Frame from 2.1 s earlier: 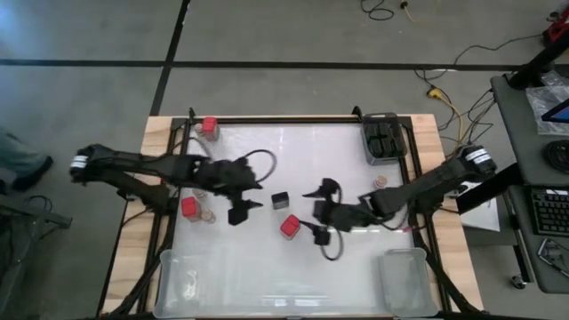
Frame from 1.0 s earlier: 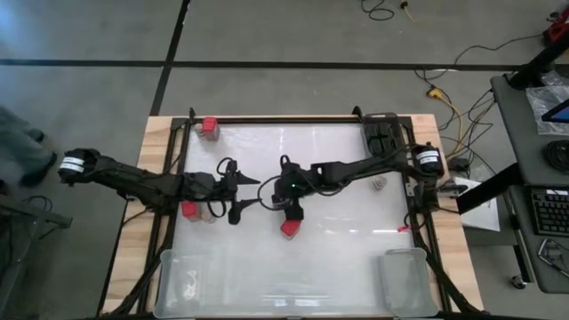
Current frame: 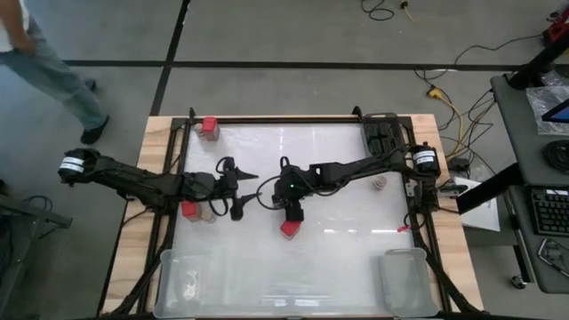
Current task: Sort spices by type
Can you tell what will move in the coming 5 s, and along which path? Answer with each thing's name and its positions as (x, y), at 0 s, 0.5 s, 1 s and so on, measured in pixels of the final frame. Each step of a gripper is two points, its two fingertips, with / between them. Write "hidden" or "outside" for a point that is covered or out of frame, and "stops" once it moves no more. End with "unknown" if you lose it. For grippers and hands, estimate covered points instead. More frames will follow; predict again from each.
robot's right gripper: (279, 204)/(278, 194) (279, 201)/(279, 194) (302, 172)/(304, 165) (369, 131)/(376, 128) (391, 120)/(399, 119) (395, 117)/(402, 116) (393, 116)/(400, 116) (387, 117)/(394, 117) (381, 113)/(388, 112) (388, 115)/(394, 114) (386, 119)/(393, 118)

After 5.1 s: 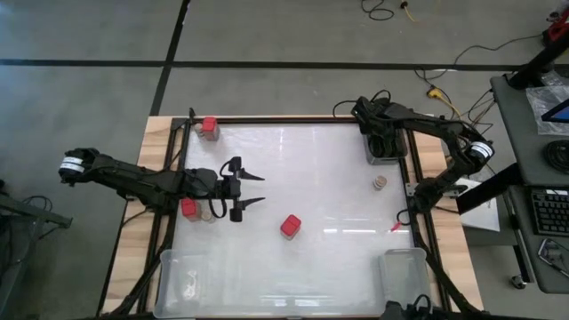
robot's right gripper: (386, 120)/(393, 118) (386, 123)/(393, 121) (386, 123)/(394, 121) (386, 123)/(395, 121) (385, 120)/(394, 119) (390, 120)/(390, 120) (398, 124)/(398, 124) (397, 125)/(397, 125) (397, 129)/(397, 129) (402, 123)/(402, 123) (367, 130)/(367, 130)

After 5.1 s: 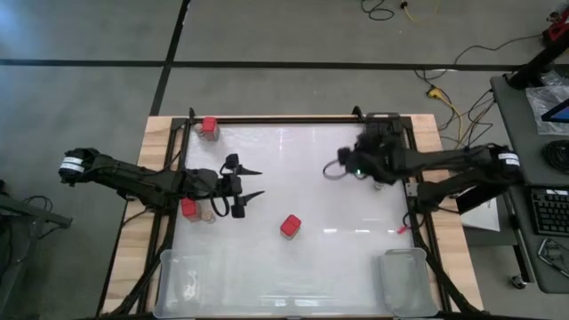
red-capped spice jar: (290, 227) (290, 227) (290, 227) hidden hidden hidden (290, 227) (326, 243) (363, 259) (388, 259) (395, 257)
robot's left gripper: (263, 175)/(265, 191) (267, 185)/(267, 201) (265, 207)/(264, 224) (267, 226)/(264, 244) (268, 222)/(266, 239) (270, 216)/(269, 234) (268, 195)/(271, 211) (265, 178)/(271, 194) (290, 167)/(294, 183) (309, 165)/(311, 180) (309, 160)/(312, 174)
robot's right gripper: (358, 136)/(358, 136) (320, 198)/(320, 198) (296, 239)/(295, 226) (293, 245)/(286, 225) (295, 236)/(286, 218) (294, 235)/(286, 220) (293, 233)/(289, 221) (316, 255)/(318, 242) (367, 269)/(377, 260) (384, 268)/(398, 265) (403, 270)/(418, 268)

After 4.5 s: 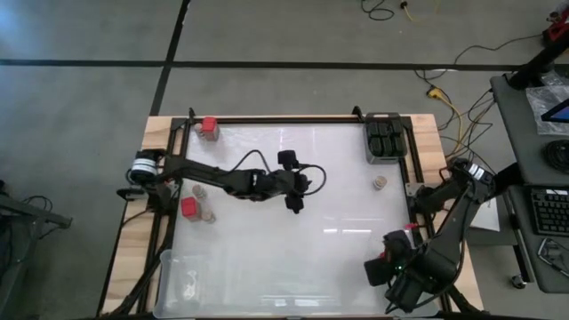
robot's left gripper: (309, 165)/(311, 180) (309, 160)/(312, 174) (309, 158)/(312, 172) (309, 158)/(312, 172) (309, 158)/(312, 172) (310, 160)/(313, 175) (307, 173)/(309, 187) (278, 192)/(281, 207) (224, 157)/(234, 166) (204, 127)/(217, 130) (203, 122)/(216, 124)
robot's right gripper: (384, 268)/(398, 265) (403, 270)/(418, 268) (398, 271)/(412, 269) (396, 269)/(409, 267) (394, 268)/(408, 266) (393, 270)/(413, 266) (372, 247)/(391, 241) (327, 252)/(336, 236) (316, 255)/(323, 233) (318, 254)/(325, 233) (327, 253)/(333, 232)

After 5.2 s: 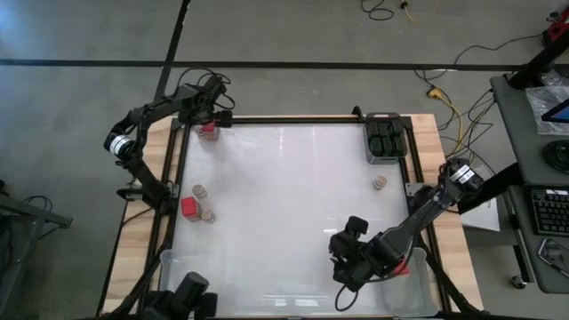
red-capped spice jar: (210, 129) (210, 129) (210, 129) (222, 134) (240, 146) (279, 187) (286, 200) (284, 206) stops
robot's left gripper: (202, 123)/(215, 124) (203, 122)/(216, 123) (204, 127)/(216, 129) (209, 128)/(218, 131) (237, 139)/(245, 146) (277, 182)/(280, 192) (286, 193)/(288, 204) (285, 194)/(287, 205) (284, 197)/(285, 213) (279, 196)/(278, 214) (275, 206)/(272, 225)
robot's right gripper: (332, 257)/(338, 235) (332, 259)/(339, 237) (332, 259)/(339, 237) (332, 259)/(339, 237) (334, 259)/(340, 237) (338, 265)/(341, 242) (339, 266)/(342, 242) (336, 265)/(338, 241) (325, 258)/(329, 234) (312, 245)/(317, 222) (297, 238)/(302, 215)

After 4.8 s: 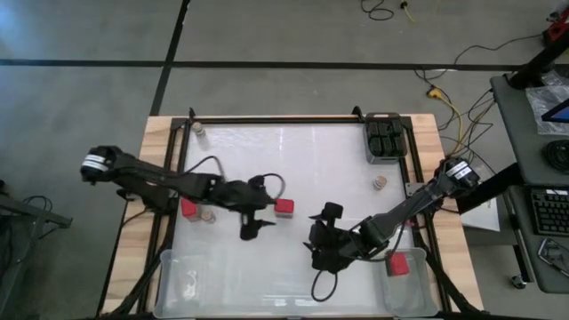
red-capped spice jar: (284, 209) (284, 209) (284, 209) (284, 209) (284, 209) (291, 212) (337, 256) (399, 274) (406, 281) (400, 284) hidden
robot's left gripper: (277, 205)/(275, 224) (269, 204)/(266, 223) (267, 204)/(264, 222) (267, 203)/(264, 222) (267, 203)/(264, 222) (267, 203)/(264, 222) (264, 196)/(263, 215) stops
robot's right gripper: (304, 241)/(310, 218) (289, 225)/(294, 204) (277, 218)/(280, 196) (281, 217)/(283, 197) (282, 218)/(284, 202) (288, 217)/(290, 205) (335, 261)/(339, 248) (398, 295)/(409, 287) (407, 298)/(421, 292) stops

